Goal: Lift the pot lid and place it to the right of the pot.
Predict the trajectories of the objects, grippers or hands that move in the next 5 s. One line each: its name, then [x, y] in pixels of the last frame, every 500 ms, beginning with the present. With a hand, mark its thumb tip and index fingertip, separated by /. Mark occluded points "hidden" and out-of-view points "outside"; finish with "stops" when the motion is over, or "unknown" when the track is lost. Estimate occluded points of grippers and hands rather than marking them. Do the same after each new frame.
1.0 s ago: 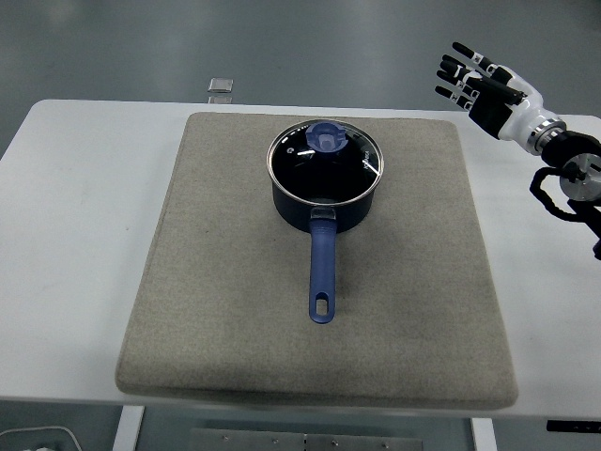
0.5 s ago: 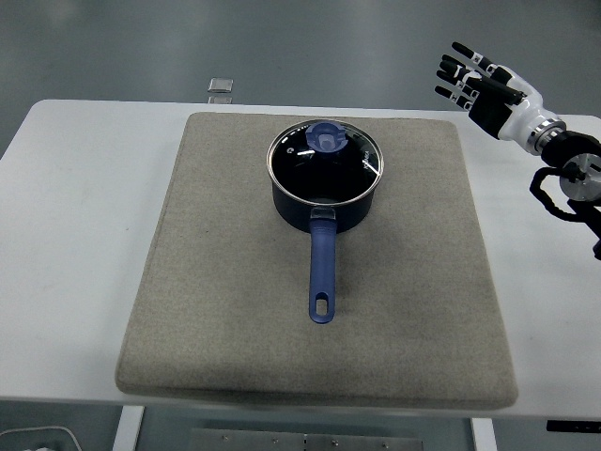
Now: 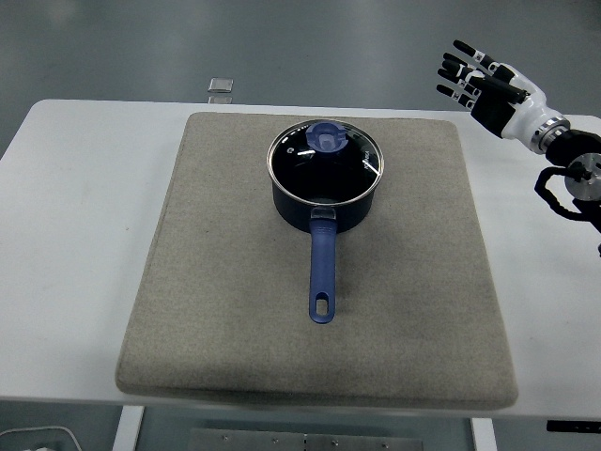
glass pot lid with blue knob: [325, 162] [325, 162] [325, 162] [325, 162] [325, 162] [325, 162] [325, 162] [325, 162] [325, 162] [324, 159] [366, 125]
white and black robot hand: [466, 79]/[454, 43] [460, 83]/[446, 42] [442, 80]/[423, 33] [403, 93]/[377, 36] [365, 137]/[334, 74] [350, 149]/[304, 97] [341, 157]/[298, 112] [340, 158]/[301, 123] [339, 158]/[303, 128] [337, 153]/[302, 125] [373, 119]/[345, 87]

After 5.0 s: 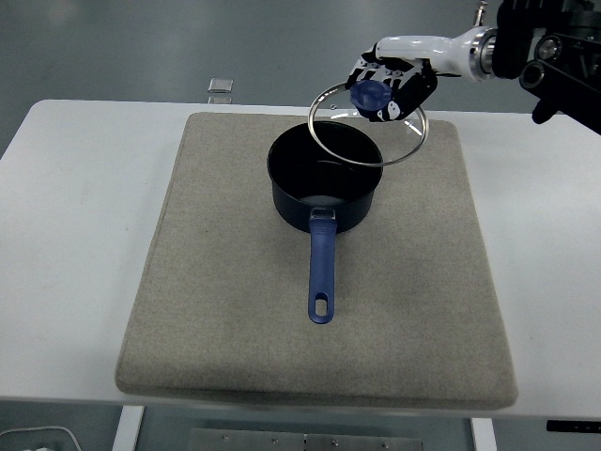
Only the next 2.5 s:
glass pot lid with blue knob: [368, 123] [438, 121] [442, 141] [423, 168] [420, 173] [420, 173]
white and black robot hand: [375, 117]/[347, 86] [444, 115]/[423, 82] [446, 136]/[429, 105] [425, 162]/[410, 130] [415, 137]/[403, 90] [419, 78]/[402, 33]

